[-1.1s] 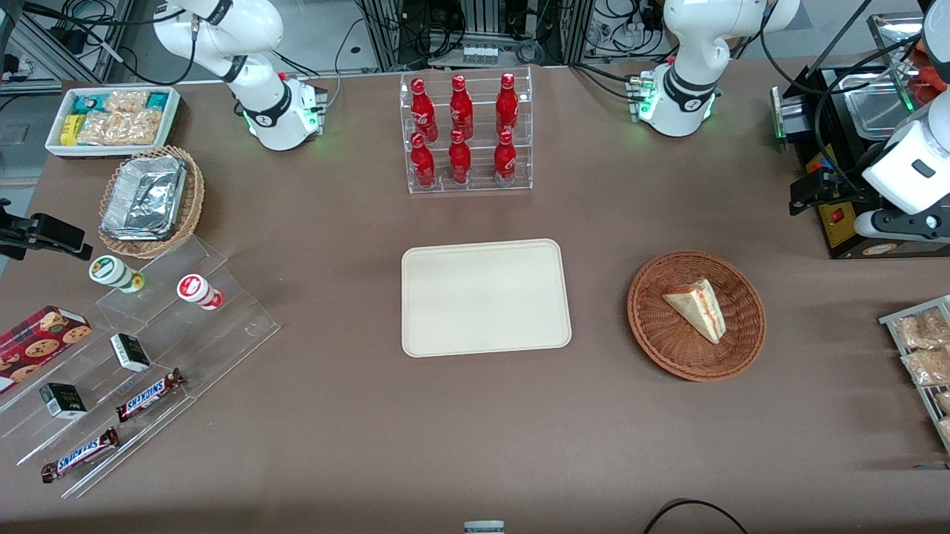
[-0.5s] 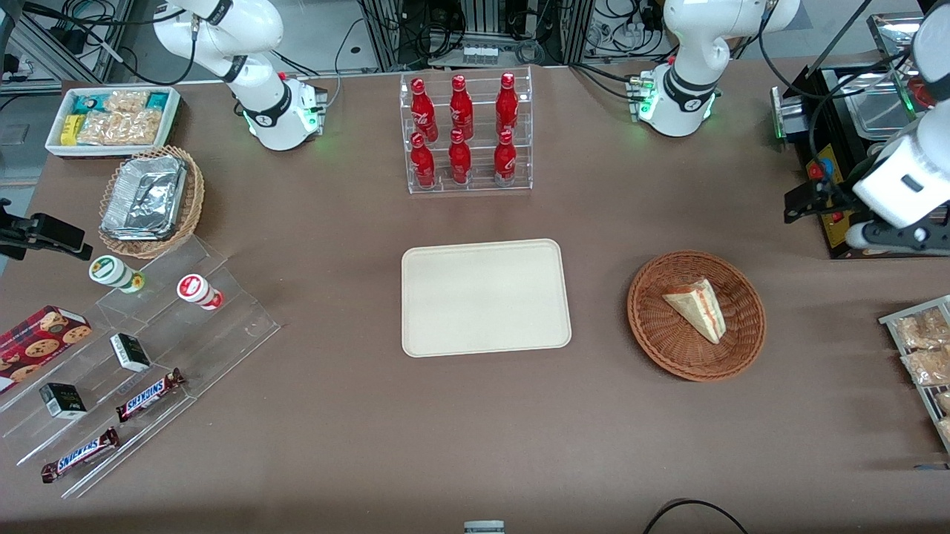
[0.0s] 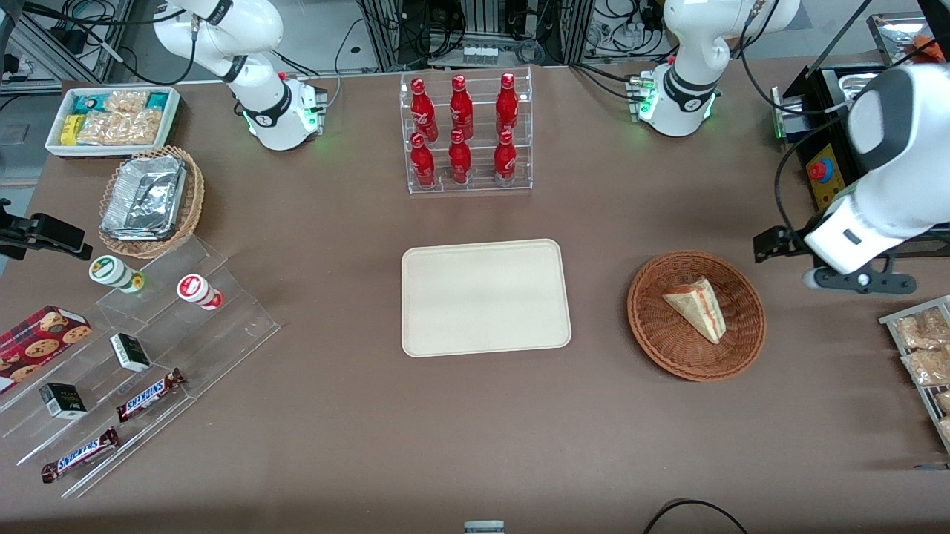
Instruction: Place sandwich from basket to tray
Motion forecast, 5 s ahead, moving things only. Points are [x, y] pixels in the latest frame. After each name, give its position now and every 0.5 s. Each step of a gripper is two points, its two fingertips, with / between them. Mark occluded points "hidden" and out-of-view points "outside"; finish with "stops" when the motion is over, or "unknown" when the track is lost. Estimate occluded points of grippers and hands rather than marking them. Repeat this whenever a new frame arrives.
triangular sandwich: [696, 309] [696, 309] [696, 309] [696, 309] [696, 309] [696, 309] [696, 309] [656, 306] [606, 303] [555, 300] [503, 298]
gripper: [758, 259]/[812, 263] [734, 282]/[783, 286] [715, 292]/[759, 287] [699, 313]/[726, 285] [697, 312]/[720, 282] [689, 310]/[712, 280] [692, 301]/[702, 288] [680, 287]/[686, 282] [624, 280]/[630, 276] [542, 282]/[549, 280] [497, 279]/[504, 277]

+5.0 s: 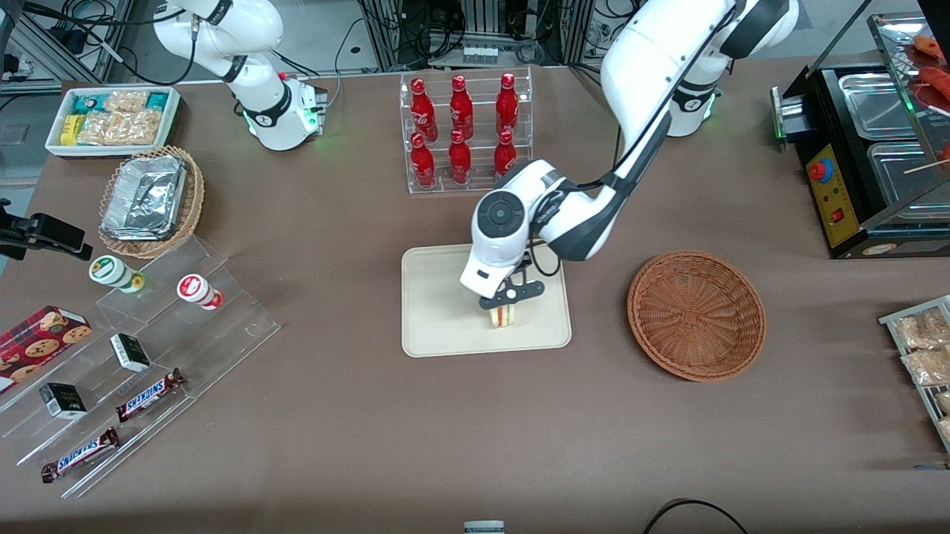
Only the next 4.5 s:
gripper: [495, 279]/[502, 277] [487, 282]/[493, 280] [477, 283]/[495, 277] [469, 289]/[509, 275] [496, 290]/[540, 277] [568, 298]/[616, 286] [625, 306]/[675, 297] [684, 283]/[735, 276] [708, 254]/[760, 247] [754, 204]/[809, 199]

